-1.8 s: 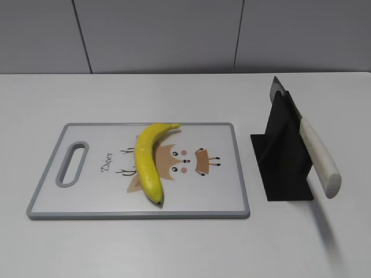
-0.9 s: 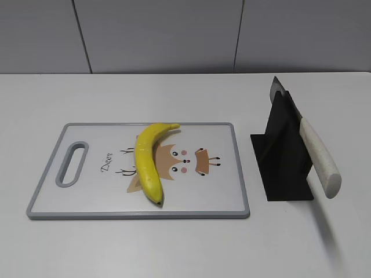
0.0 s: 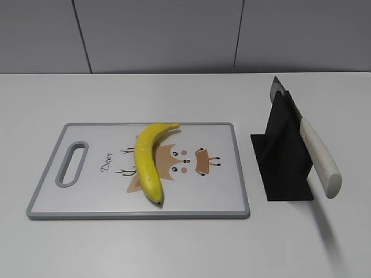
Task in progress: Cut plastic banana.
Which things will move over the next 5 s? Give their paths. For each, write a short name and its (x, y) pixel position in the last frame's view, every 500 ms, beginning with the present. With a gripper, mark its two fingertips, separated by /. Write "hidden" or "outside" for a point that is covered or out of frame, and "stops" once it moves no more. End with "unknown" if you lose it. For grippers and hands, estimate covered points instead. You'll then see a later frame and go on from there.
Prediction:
knife with white handle: (303, 132) (303, 132) (303, 132) (303, 132) (303, 132) (313, 114) (298, 89) (260, 99) (205, 93) (186, 94) (178, 110)
robot's left gripper: outside outside outside outside outside outside outside outside (39, 42)/(44, 82) (111, 80)/(107, 112) (116, 107)/(116, 107)
robot's right gripper: outside outside (318, 155)/(359, 151) (301, 176)/(335, 172) (307, 174)/(319, 173) (315, 156)/(327, 155) (334, 124)/(344, 120) (303, 129)/(307, 121) (262, 110)/(260, 102) (231, 106)/(230, 98) (226, 117)/(225, 109)

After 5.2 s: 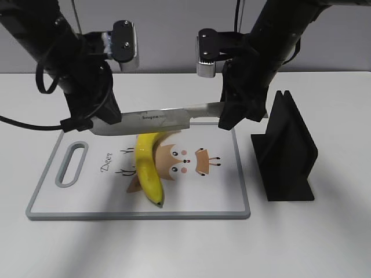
knife with white handle: (175, 118) (172, 138) (173, 139) (173, 132) (178, 102) (210, 80) (262, 73) (302, 96) (311, 111) (311, 120) (306, 124)
robot's left gripper: (117, 117)/(117, 118) (124, 139)/(124, 140) (128, 141)/(127, 142) (125, 137)/(125, 138) (112, 81)/(112, 98) outside/(92, 32) outside outside outside stops
robot's right gripper: (223, 126)/(222, 118) (219, 150)/(218, 144) (221, 155)/(220, 148) (220, 149)/(219, 142) (226, 113)/(226, 105) (256, 96)/(258, 88) (302, 94)/(312, 89) (320, 138)/(333, 137) (321, 151)/(334, 151) (318, 151)/(331, 151) (310, 162)/(323, 163)

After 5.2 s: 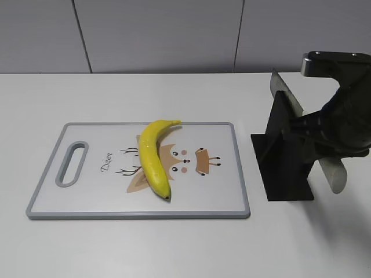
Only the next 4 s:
robot's right gripper: (307, 159)/(320, 159) (298, 157)/(327, 158) (330, 156)/outside outside outside outside stops

